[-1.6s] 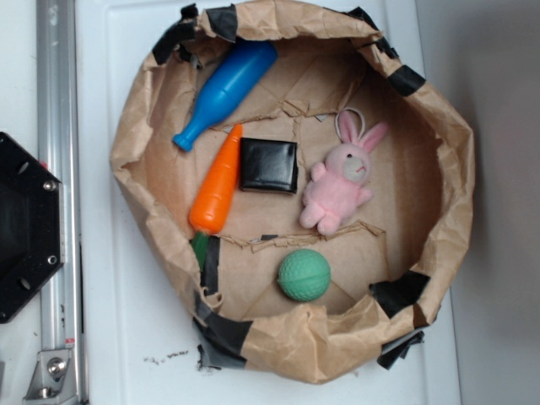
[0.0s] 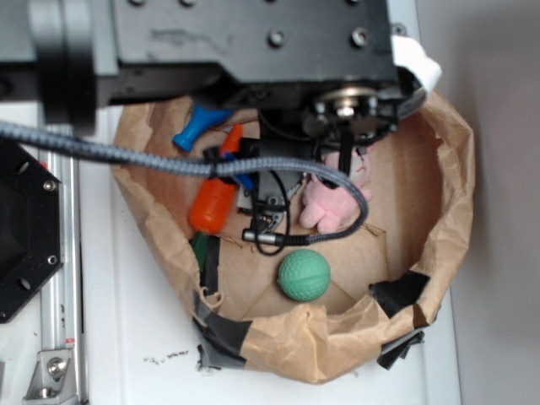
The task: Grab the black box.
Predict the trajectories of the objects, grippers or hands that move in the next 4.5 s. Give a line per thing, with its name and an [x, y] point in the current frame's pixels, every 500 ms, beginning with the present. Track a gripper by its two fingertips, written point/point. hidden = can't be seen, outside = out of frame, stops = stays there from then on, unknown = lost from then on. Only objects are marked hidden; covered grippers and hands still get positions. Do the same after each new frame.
black robot gripper: [263, 211]/[275, 114] [265, 201]/[274, 123] [263, 196]/[271, 128] [256, 198]/[265, 128] [249, 200]/[258, 127] [247, 200]/[256, 128] [264, 197]/[272, 136] [272, 194]/[279, 141] [242, 195]/[251, 138] [218, 196]/[228, 135]

